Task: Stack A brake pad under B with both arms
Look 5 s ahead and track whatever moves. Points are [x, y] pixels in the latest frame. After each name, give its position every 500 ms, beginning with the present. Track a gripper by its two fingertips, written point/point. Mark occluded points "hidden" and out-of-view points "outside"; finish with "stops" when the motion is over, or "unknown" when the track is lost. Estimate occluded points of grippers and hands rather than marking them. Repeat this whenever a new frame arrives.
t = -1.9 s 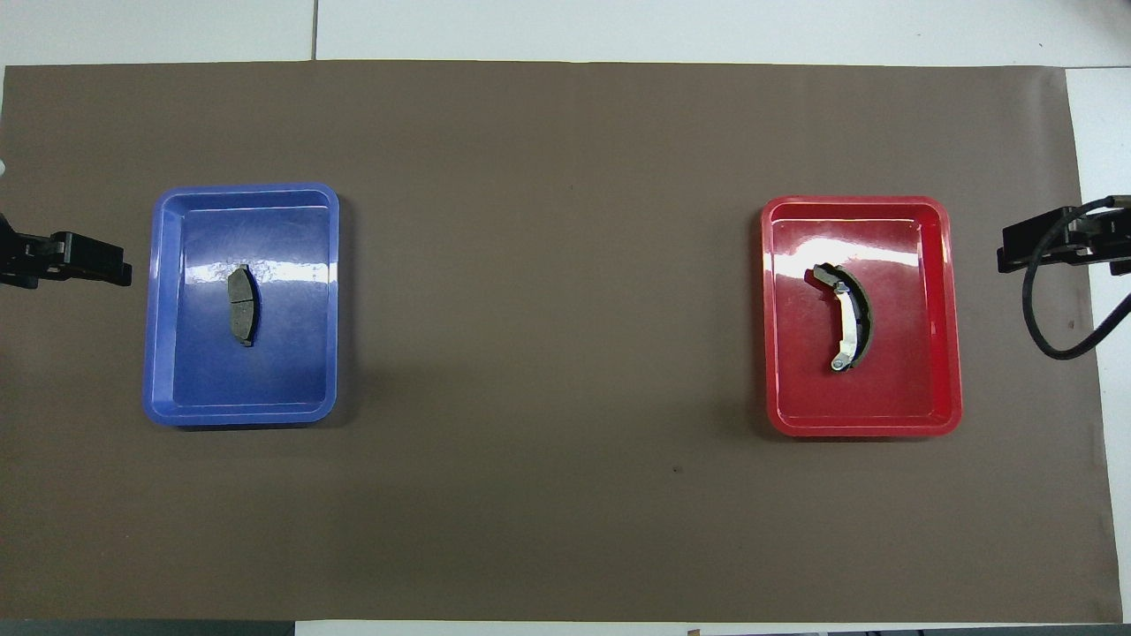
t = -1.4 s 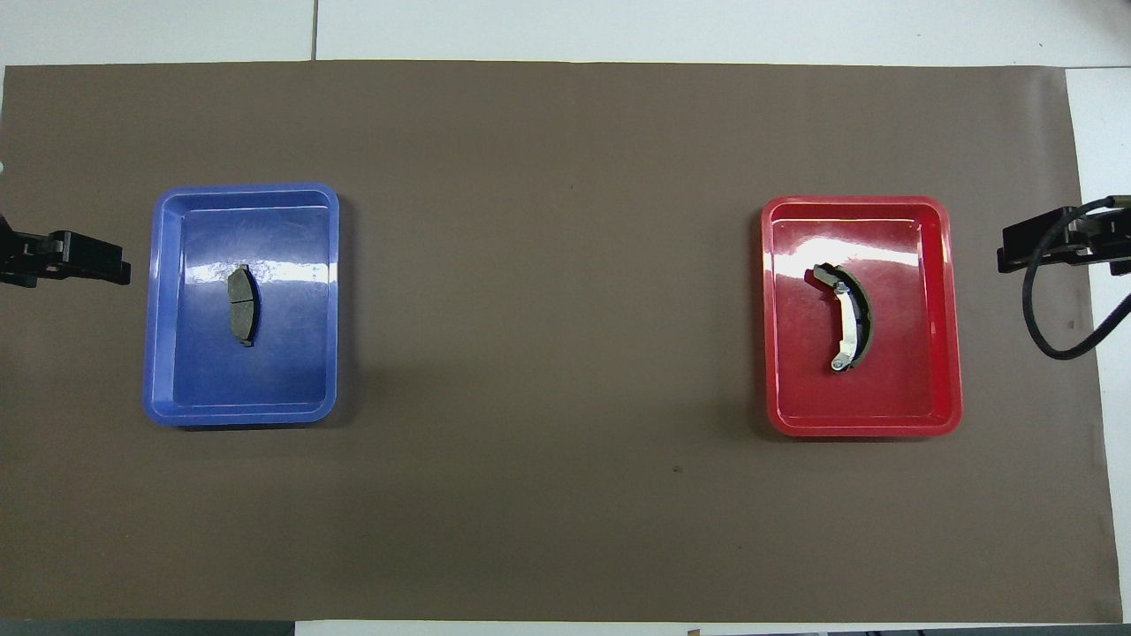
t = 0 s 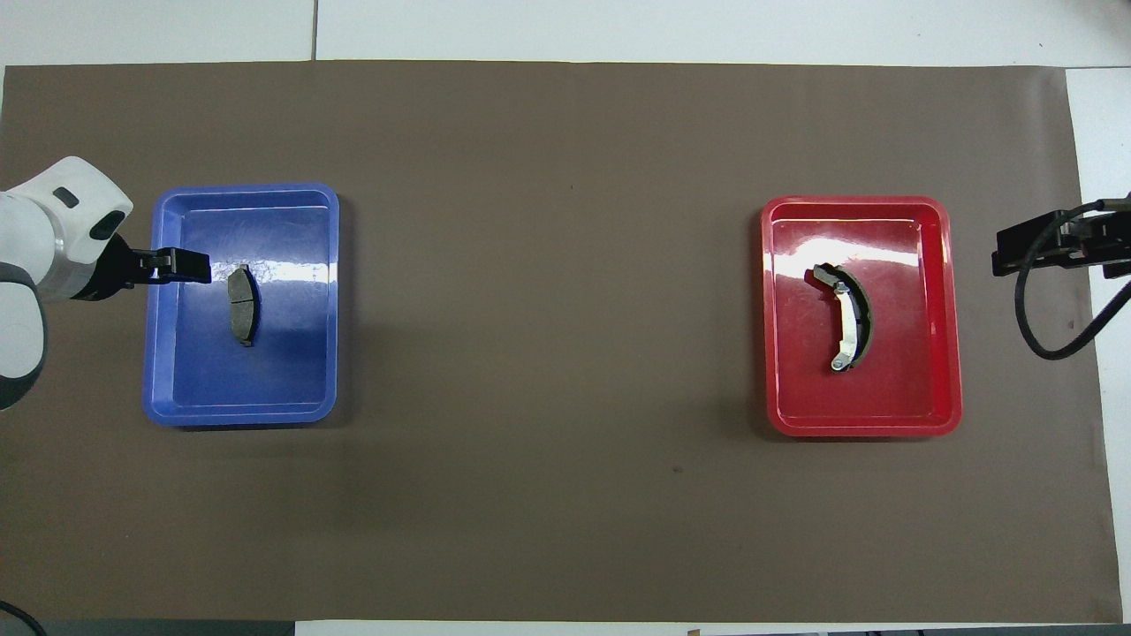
small dark brake pad: [242, 306] [242, 306] [242, 306] [241, 304] [239, 275] [347, 268] hidden hidden [516, 306] stops
curved brake shoe: [846, 316] [846, 316] [846, 316] [846, 316] [846, 316] [845, 316] [850, 309] [858, 298] [841, 284] [728, 287] [593, 295]
robot's left gripper: [195, 269]/[123, 275] [244, 284]/[180, 291] [258, 303]/[199, 311] [253, 306]/[219, 312] [238, 286]/[211, 291] [342, 256]/[313, 256] [492, 289]/[466, 288] [524, 309]/[499, 307] [499, 290]/[437, 287] [280, 257]/[207, 253] [128, 253]/[44, 247]
robot's right gripper: [1108, 265]/[1004, 263] [1006, 279]/[919, 279] [910, 299]/[841, 302] [885, 312]/[823, 320] [882, 312]/[824, 320] [864, 315]/[836, 318] [871, 303]/[842, 306] [879, 297]/[850, 300] [869, 285]/[838, 289] [750, 290]/[719, 287] [609, 301]/[579, 294]

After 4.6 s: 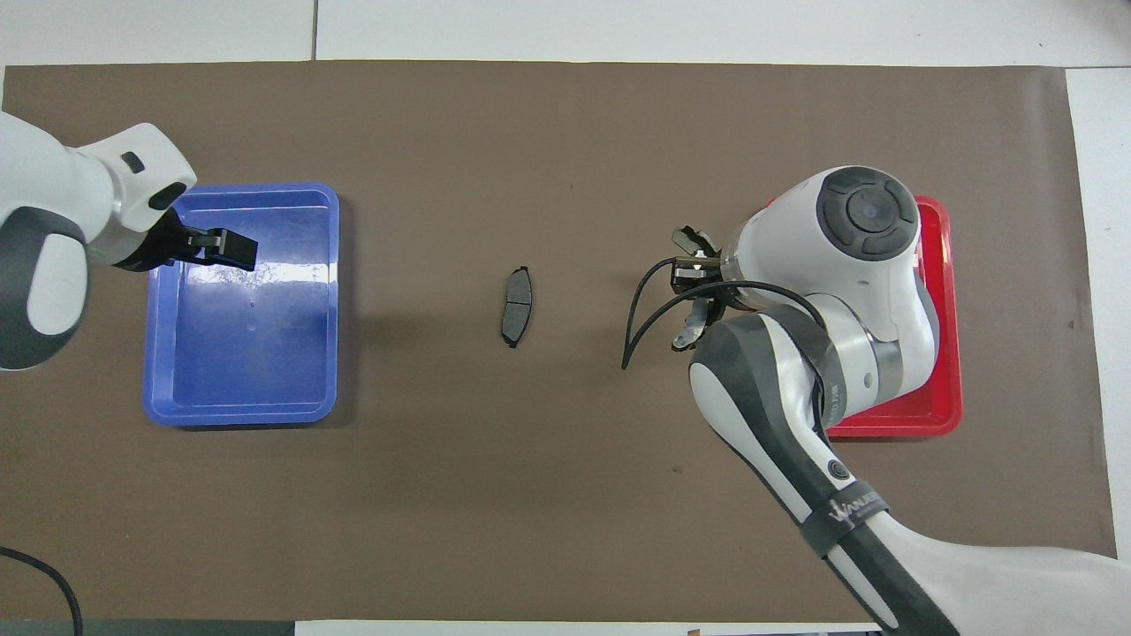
curved brake shoe: [703, 288] [566, 297] hidden hidden hidden hidden hidden hidden [516, 304] stops
robot's left gripper: [241, 257]/[166, 253] [104, 258]/[18, 251] [63, 290]/outside [66, 296]/outside [64, 290]/outside [69, 277]/outside stops
robot's right gripper: [723, 294]/[692, 290] [588, 302]/[559, 295] [545, 306]/[517, 300] [547, 305]/[518, 301] [542, 313]/[514, 310] [542, 308]/[514, 305] [541, 307]/[513, 304] [553, 304]/[491, 298] [651, 234]/[581, 220] [828, 205]/[746, 194] [985, 214]/[890, 199]

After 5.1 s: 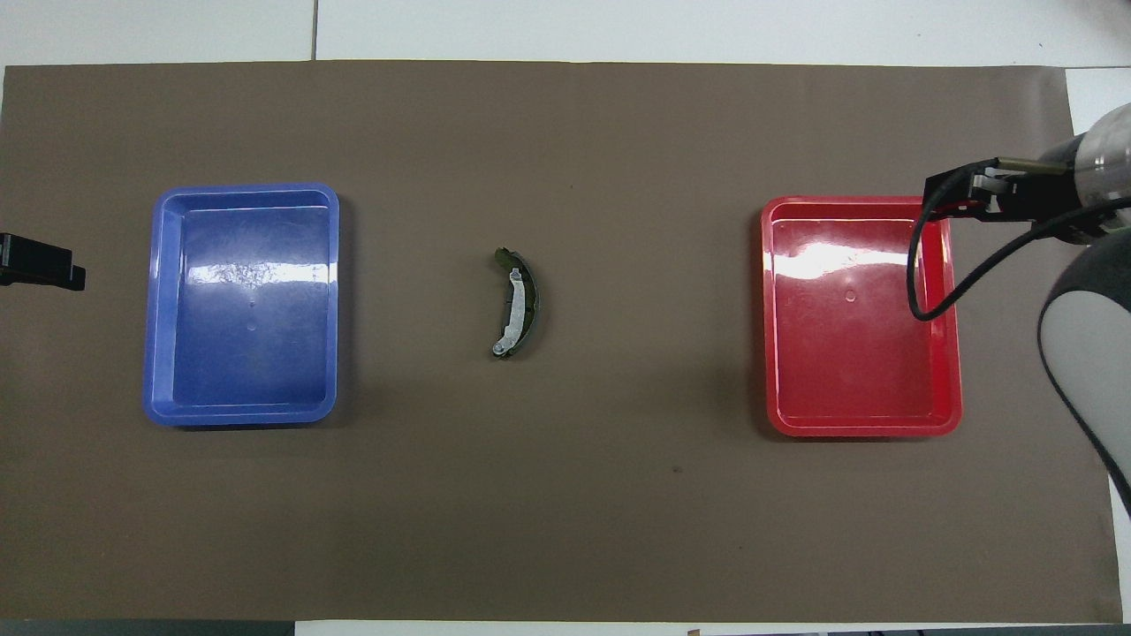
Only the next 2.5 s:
robot's right gripper: [1036, 224]/[937, 209] [1099, 261]/[997, 250] [1092, 273]/[991, 261] [1088, 278]/[988, 266] [1108, 277]/[1002, 266] [1113, 267]/[1006, 265]

